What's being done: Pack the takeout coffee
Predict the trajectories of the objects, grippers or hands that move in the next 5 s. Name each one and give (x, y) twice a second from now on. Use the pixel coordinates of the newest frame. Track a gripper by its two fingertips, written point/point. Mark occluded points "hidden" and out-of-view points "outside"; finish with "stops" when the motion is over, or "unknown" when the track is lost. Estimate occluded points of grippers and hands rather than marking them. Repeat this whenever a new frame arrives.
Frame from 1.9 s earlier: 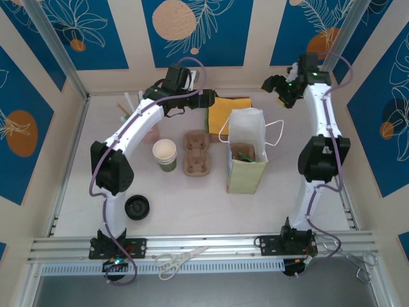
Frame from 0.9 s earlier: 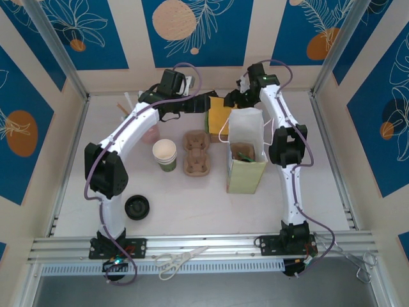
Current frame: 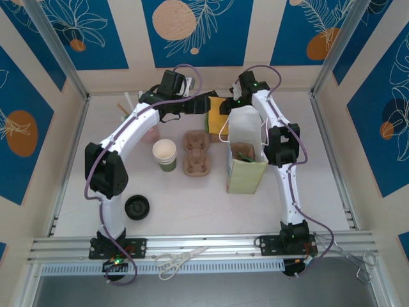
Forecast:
yellow napkin: (230, 116) (230, 116) (230, 116) (230, 116) (230, 115) (230, 114) (231, 114) (233, 108) (239, 101) (250, 91) (263, 80)
robot's right gripper: (222, 115)/(233, 116) (223, 116)/(233, 118) (225, 117)/(231, 118) (221, 115)/(229, 115) (219, 117)/(230, 115) (222, 119)/(229, 118) (226, 118)/(227, 118) (230, 110)/(230, 110) (233, 105)/(233, 105) (249, 85)/(249, 85) (267, 70)/(267, 70)

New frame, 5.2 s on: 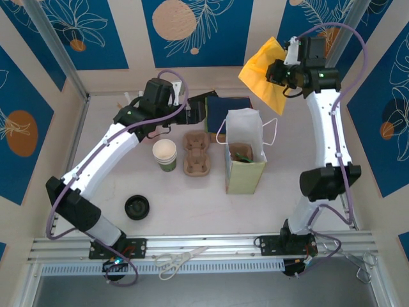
yellow napkin: (268, 75) (269, 98) (269, 115) (266, 125) (261, 130) (259, 133) (254, 138) (249, 144) stops
robot's left gripper: (180, 112)/(202, 111) (176, 115)/(198, 115) (172, 118)/(194, 120) (172, 120)/(194, 121) (171, 121)/(193, 123) (171, 121)/(193, 123) (171, 121)/(193, 123) (164, 119)/(187, 120) (130, 131)/(155, 129) (105, 157)/(129, 153) (115, 149)/(138, 148)
robot's right gripper: (269, 73)/(269, 73) (263, 90)/(263, 90) (269, 114)/(269, 114) (261, 124)/(261, 124) (256, 128)/(256, 128) (250, 133)/(261, 127) (248, 125)/(261, 120) (272, 120)/(293, 120) (295, 134)/(318, 147) (282, 149)/(302, 160) (267, 142)/(288, 146)

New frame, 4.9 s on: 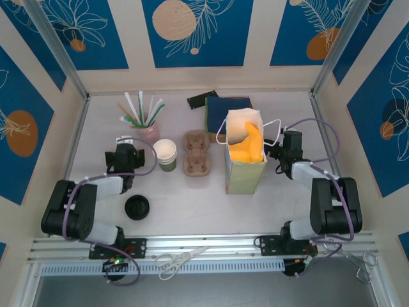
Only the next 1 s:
robot's left gripper: (113, 153)/(135, 152) (121, 147)/(143, 148) (122, 144)/(144, 145)
robot's right gripper: (268, 144)/(289, 149) (260, 147)/(280, 147) (260, 143)/(280, 143)

